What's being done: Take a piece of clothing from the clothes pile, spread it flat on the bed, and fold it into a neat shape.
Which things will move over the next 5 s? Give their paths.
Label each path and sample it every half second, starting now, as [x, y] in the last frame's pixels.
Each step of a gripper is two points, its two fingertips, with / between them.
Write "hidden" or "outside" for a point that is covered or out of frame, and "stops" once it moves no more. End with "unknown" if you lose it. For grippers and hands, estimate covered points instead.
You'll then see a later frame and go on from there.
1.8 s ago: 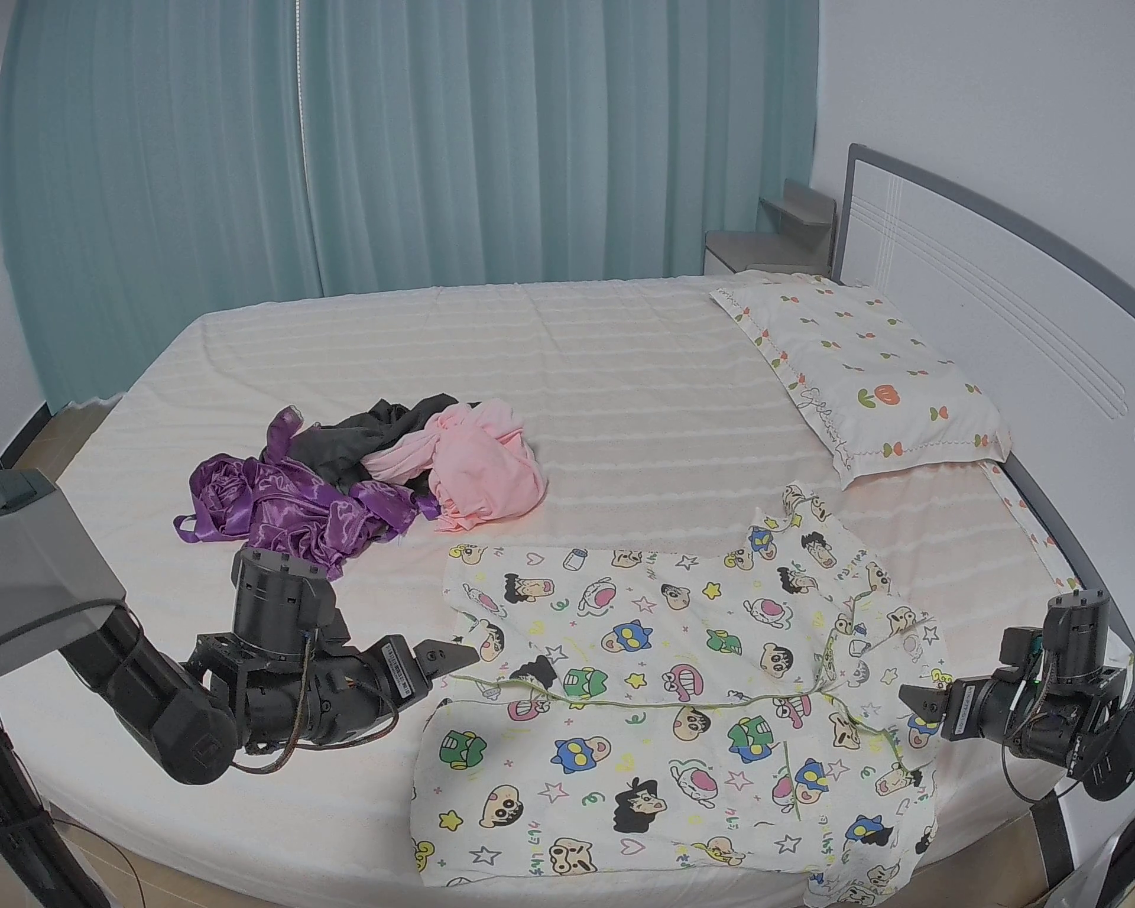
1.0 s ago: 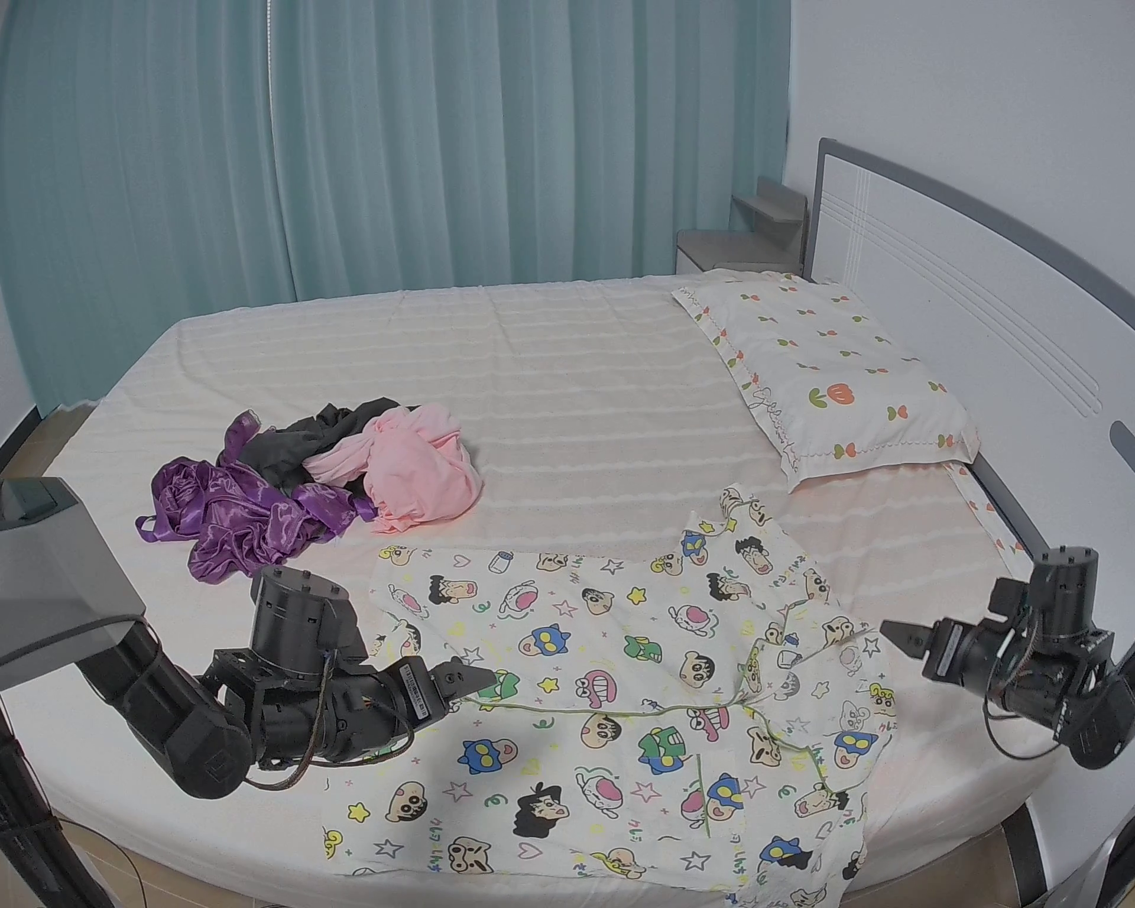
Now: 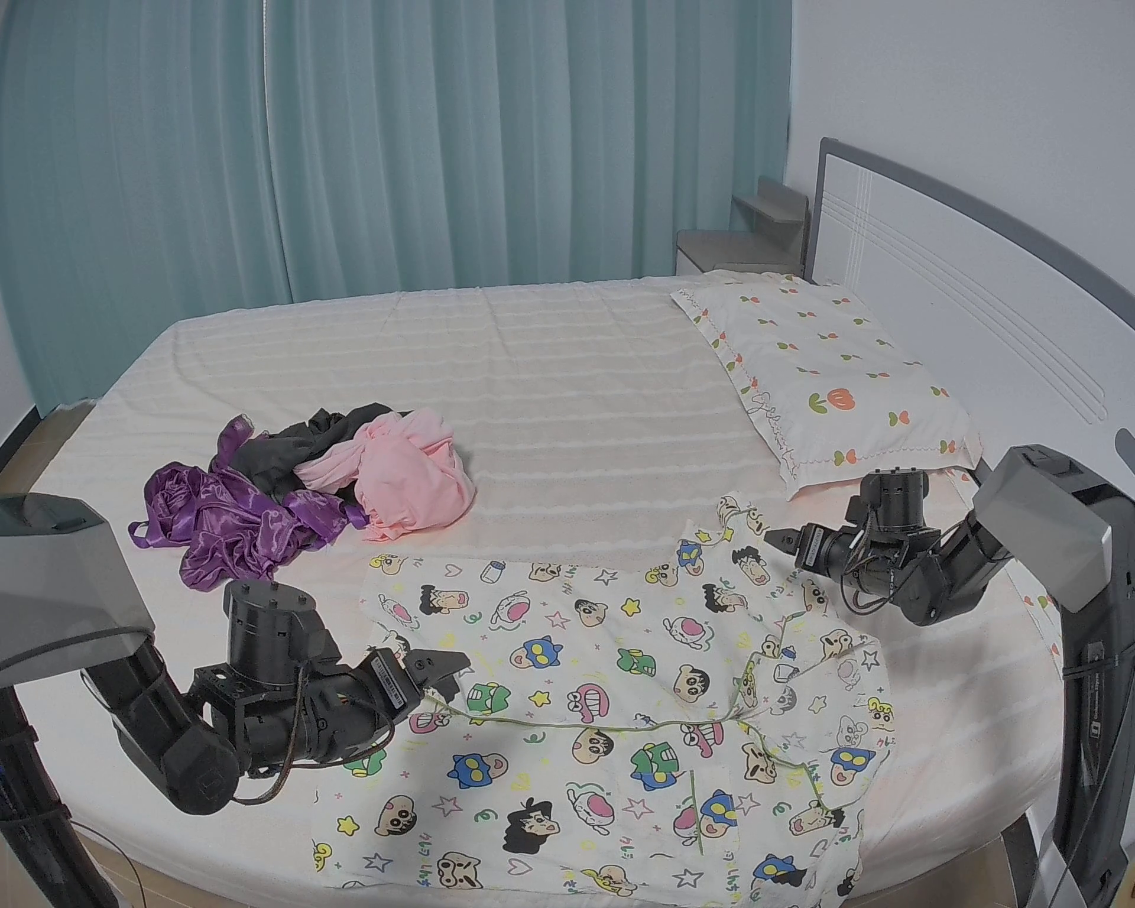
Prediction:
white cartoon-print pajama shirt: [612, 718] [612, 718] [614, 718] [617, 720] [617, 720] [617, 697] [619, 649] [619, 638] stops
robot's left gripper: [403, 714]/[463, 664] [400, 726]/[460, 677] [395, 725]/[453, 675] [394, 723]/[452, 672] [394, 724]/[453, 674] [392, 727]/[451, 677] [363, 757]/[430, 716] [336, 785]/[409, 757] [331, 782]/[403, 758] [331, 756]/[402, 734] [375, 755]/[404, 748]
robot's right gripper: [767, 539]/[823, 558] [766, 559]/[805, 571] [814, 567]/[817, 568] [830, 575]/[833, 576] [822, 551]/[874, 578] [869, 593]/[921, 625] [871, 641]/[921, 673] [858, 666]/[910, 696] [844, 674]/[899, 703] [839, 676]/[896, 704] [835, 685]/[894, 711]

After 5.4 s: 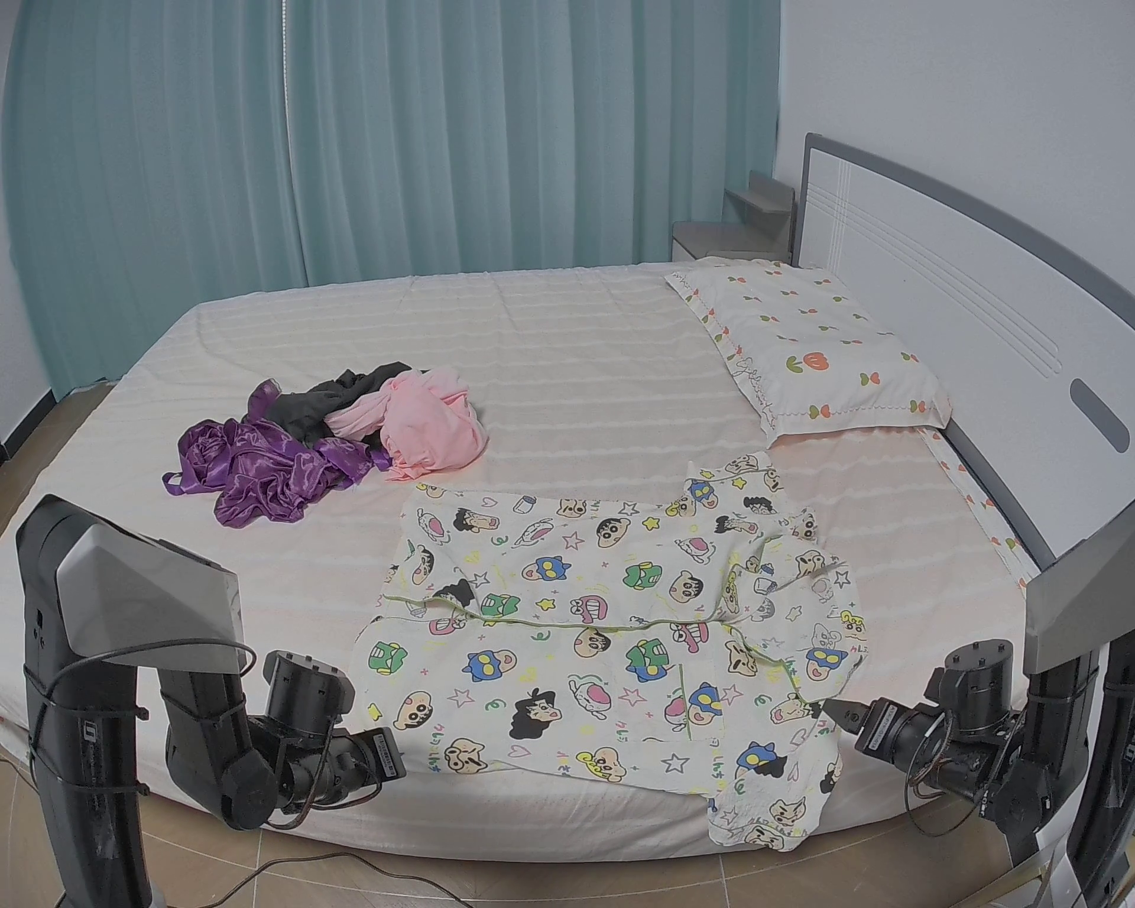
white cartoon-print pajama shirt: [619, 638] [623, 637] [626, 634] [626, 631] [628, 614] [630, 596] stops
robot's left gripper: [385, 754]/[389, 753] [385, 725]/[389, 723] [387, 685]/[390, 683] [386, 681]/[389, 679] [376, 651]/[380, 648] [383, 615]/[386, 612] [388, 624]/[391, 621] stops
robot's right gripper: [828, 706]/[888, 730] [796, 778]/[864, 772] [780, 763]/[844, 756] [792, 747]/[816, 744] [813, 684]/[815, 684] [820, 593]/[822, 593] [803, 600]/[851, 614] [820, 657]/[863, 669] [797, 670]/[841, 681] [789, 696]/[835, 696] [816, 706]/[819, 706]

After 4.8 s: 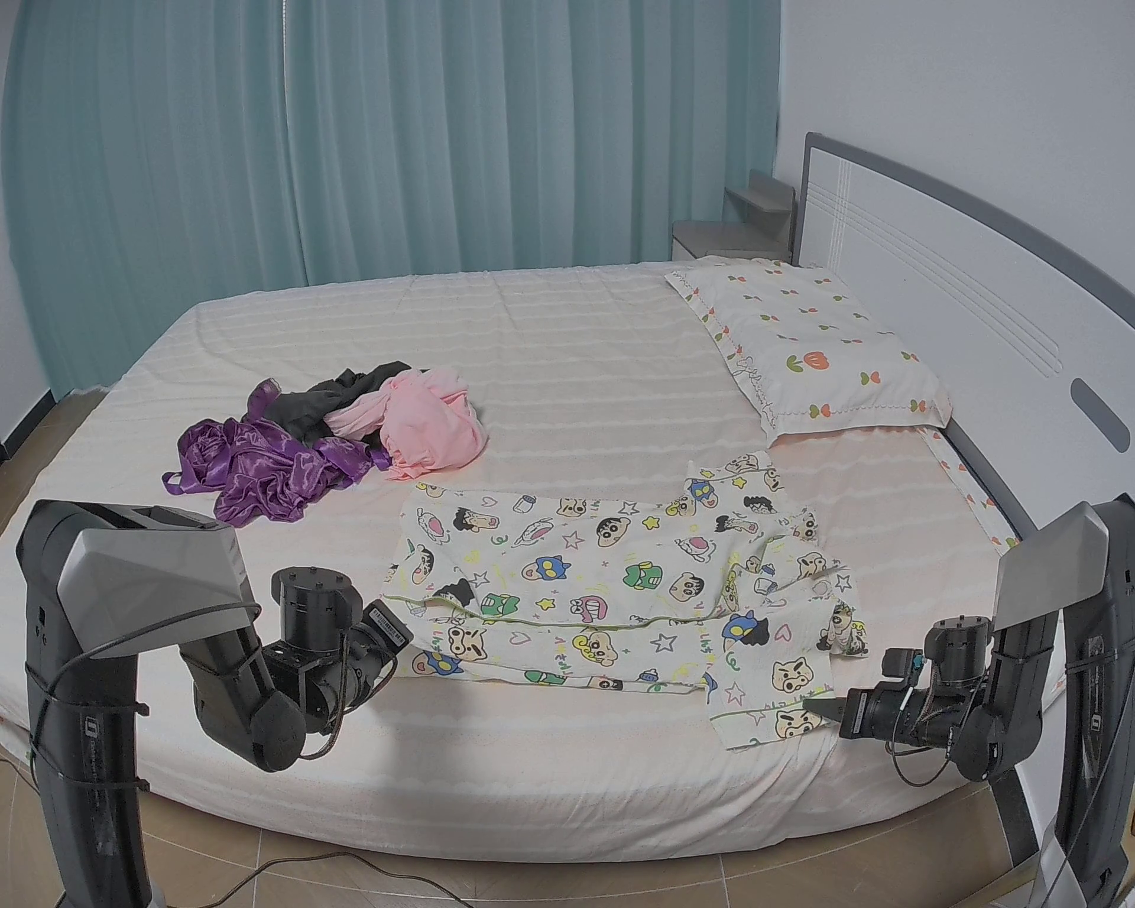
white cartoon-print pajama shirt: [631, 594] [633, 603] [631, 619] [626, 635] [624, 649] [626, 659] [627, 657] [629, 641] [626, 626] [622, 617] [620, 612]
robot's left gripper: [389, 628]/[392, 625] [384, 641]/[387, 638] [376, 677]/[380, 675] [363, 741]/[368, 740] [365, 770]/[369, 769] [366, 785]/[370, 784] [371, 767]/[376, 766] [371, 706]/[376, 704] [390, 674]/[394, 672] [398, 654]/[402, 651] [406, 639]/[409, 636]
robot's right gripper: [809, 703]/[818, 702] [830, 734]/[832, 734] [854, 752]/[857, 751] [869, 800]/[871, 799] [875, 817]/[878, 816] [879, 839]/[881, 838] [884, 798]/[886, 797] [884, 708]/[886, 707] [870, 651]/[872, 651] [853, 611]/[856, 612] [837, 584]/[840, 584]

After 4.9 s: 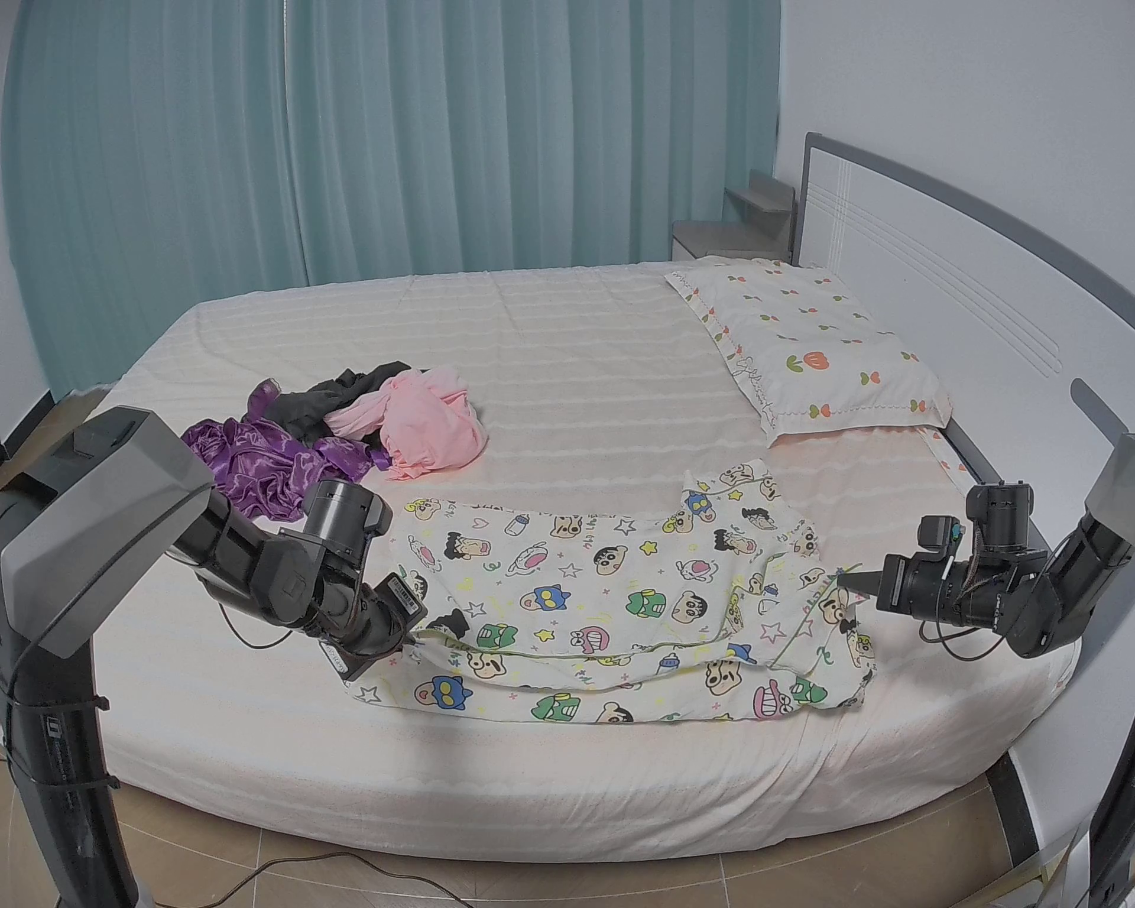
robot's left gripper: [407, 643]/[410, 640] [397, 635]/[400, 632] [400, 624]/[403, 621] [375, 648]/[428, 591] [364, 624]/[406, 559] [345, 639]/[384, 567] [339, 640]/[372, 562] stops
robot's right gripper: [839, 579]/[842, 580] [833, 601]/[835, 601] [829, 593]/[832, 594] [814, 583]/[859, 603] [804, 576]/[839, 624] [779, 621]/[819, 665] [763, 626]/[806, 669] [794, 642]/[796, 644] [789, 635]/[791, 637] [774, 650]/[776, 651] [745, 664]/[797, 690]

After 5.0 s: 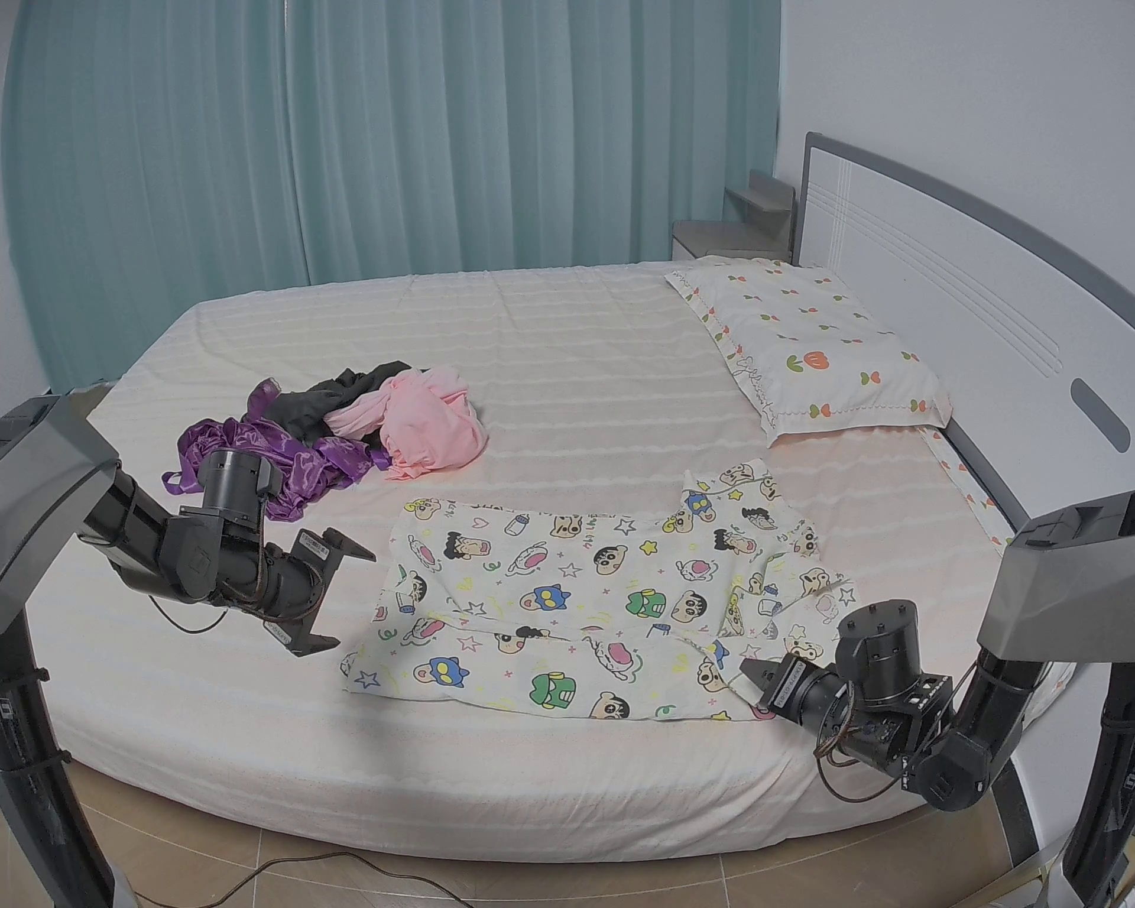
white cartoon-print pajama shirt: [617, 610] [617, 610] [617, 610] [617, 610] [617, 610] [617, 611] [617, 612] [617, 613] [617, 631] [616, 653] [615, 670]
robot's left gripper: [338, 640]/[372, 562] [339, 642]/[373, 565] [339, 643]/[373, 566] [339, 645]/[374, 568] [339, 645]/[374, 569] [340, 646]/[374, 569] [350, 659]/[388, 584] [351, 662]/[386, 587] [351, 669]/[391, 602] [337, 671]/[396, 647] [317, 705]/[377, 694]
robot's right gripper: [745, 664]/[797, 690] [764, 670]/[827, 704] [793, 659]/[849, 695] [792, 659]/[840, 692] [824, 681]/[826, 683] [843, 689]/[846, 691] [824, 666]/[876, 699] [833, 641]/[880, 684] [823, 653]/[871, 694] [790, 695]/[849, 723] [774, 717]/[839, 740]

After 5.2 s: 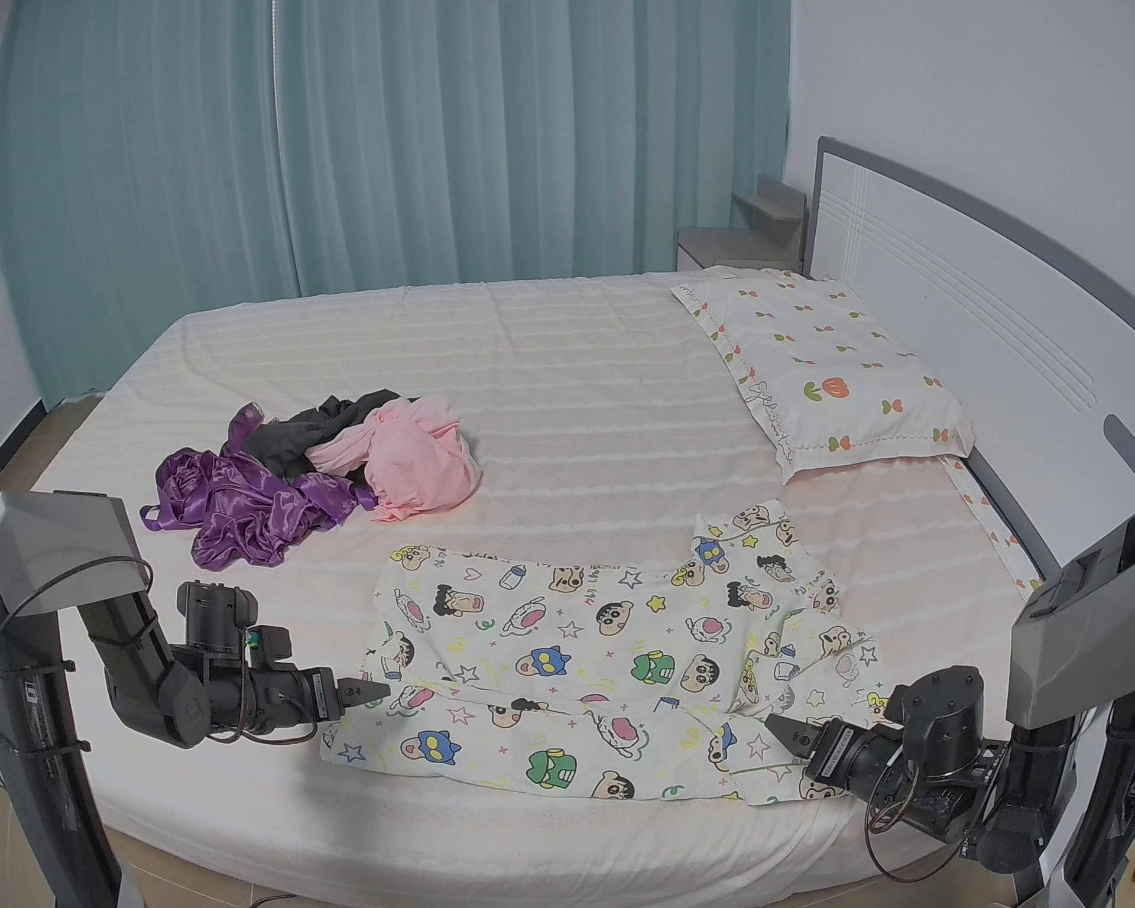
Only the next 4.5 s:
white cartoon-print pajama shirt: [615, 670] [615, 670] [615, 670] [614, 672] [613, 673] [612, 674] [612, 674] [612, 681] [613, 707] [614, 713]
robot's left gripper: [328, 696]/[388, 687] [353, 692]/[412, 681] [370, 698]/[381, 696] [358, 702]/[361, 701] [349, 716]/[352, 716] [339, 719]/[343, 719] [312, 720]/[364, 688] [313, 683]/[353, 631] [314, 684]/[354, 633] [314, 631]/[359, 591]
robot's right gripper: [772, 718]/[837, 740] [767, 721]/[832, 742] [767, 721]/[833, 743] [768, 720]/[834, 742] [768, 720]/[833, 742] [769, 720]/[835, 742] [779, 710]/[844, 733] [817, 651]/[875, 683] [816, 649]/[875, 679] [825, 643]/[882, 675]

